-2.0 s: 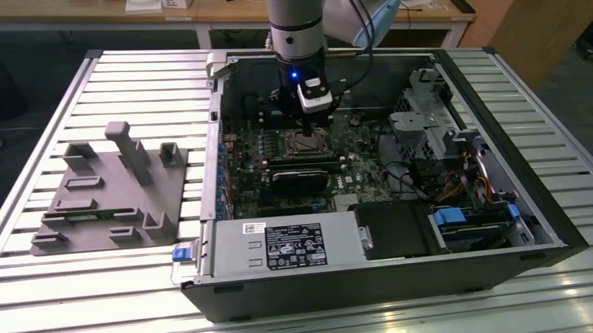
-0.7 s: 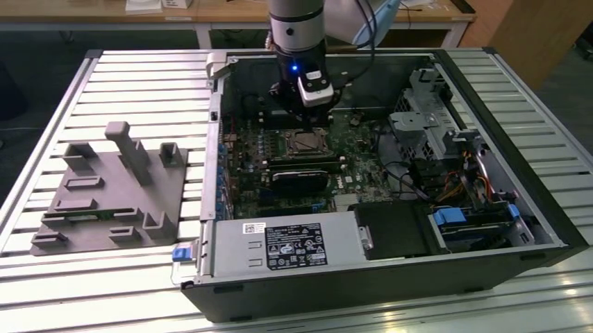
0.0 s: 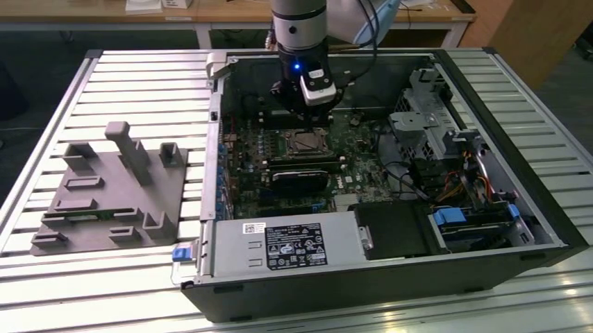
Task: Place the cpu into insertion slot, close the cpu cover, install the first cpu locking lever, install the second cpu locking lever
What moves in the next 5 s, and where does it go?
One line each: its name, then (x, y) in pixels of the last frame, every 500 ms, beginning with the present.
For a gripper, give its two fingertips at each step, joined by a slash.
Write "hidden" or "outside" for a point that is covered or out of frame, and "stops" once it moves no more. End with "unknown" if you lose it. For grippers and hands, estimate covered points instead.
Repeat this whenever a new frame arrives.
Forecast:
gripper: (311, 134)/(311, 134) (313, 137)/(313, 137) (314, 140)/(314, 140) (315, 144)/(315, 144) (315, 146)/(315, 146) (315, 149)/(314, 149) (312, 152)/(312, 152) stops

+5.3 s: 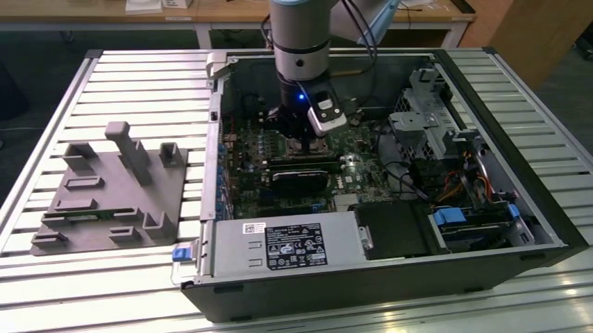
gripper: (307, 156)/(307, 156) (305, 158)/(304, 158) (303, 159)/(303, 159) (301, 160)/(301, 160) (300, 159)/(300, 159) (299, 160)/(298, 160) (298, 160)/(298, 160) (297, 161)/(297, 161) (296, 162)/(295, 162) (292, 162)/(292, 162) (290, 162)/(289, 162)

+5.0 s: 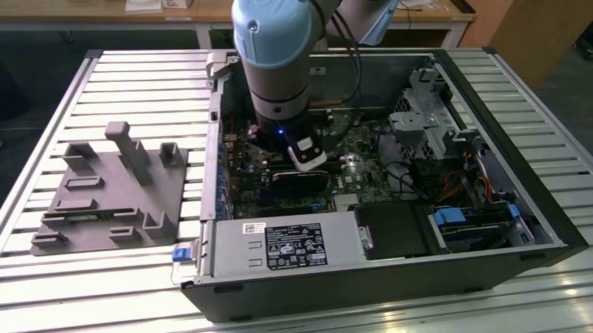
gripper: (290, 162)/(289, 162) (288, 162)/(288, 162) (288, 160)/(287, 160) (287, 160)/(287, 160) (287, 161)/(287, 161) (287, 160)/(287, 160) (287, 155)/(287, 155) (289, 154)/(289, 154) (296, 154)/(296, 154) (301, 156)/(301, 156) (305, 157)/(305, 157)

